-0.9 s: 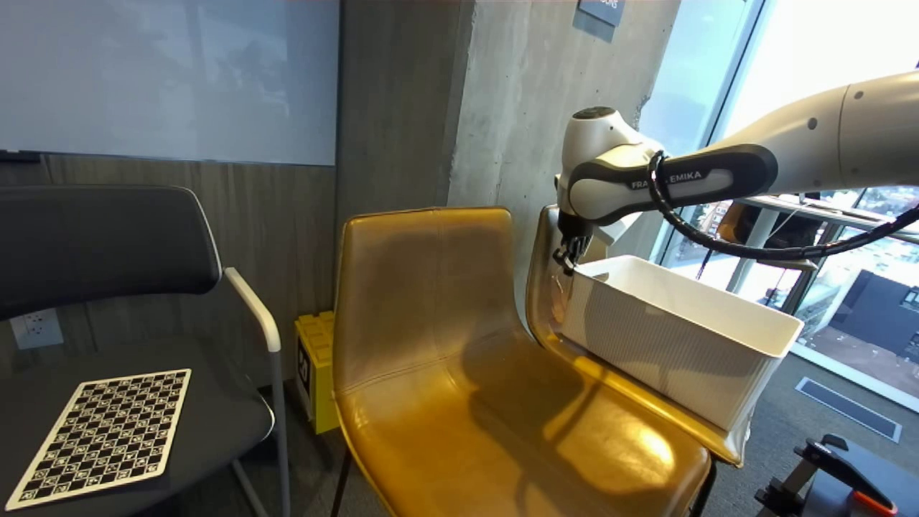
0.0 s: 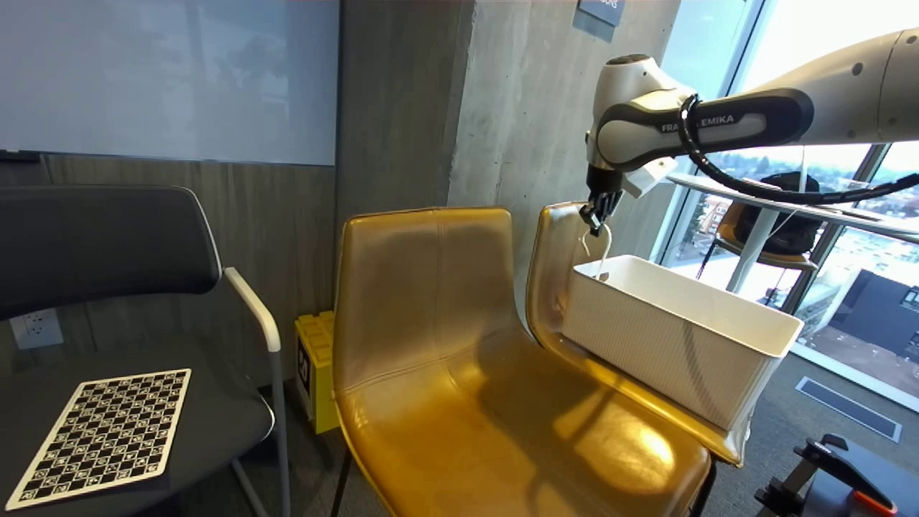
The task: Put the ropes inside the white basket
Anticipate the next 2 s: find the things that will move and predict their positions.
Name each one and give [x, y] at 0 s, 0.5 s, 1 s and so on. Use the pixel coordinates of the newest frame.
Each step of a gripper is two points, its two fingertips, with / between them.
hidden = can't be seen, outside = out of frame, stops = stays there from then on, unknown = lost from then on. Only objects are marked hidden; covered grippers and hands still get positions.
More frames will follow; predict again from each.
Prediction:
white rope: [600, 248] [640, 266] [681, 283] hidden hidden
gripper: [596, 234]/[596, 235] [648, 242]/[647, 243] [676, 270]/[675, 270] [683, 283]/[670, 286] [719, 279]/[685, 281]

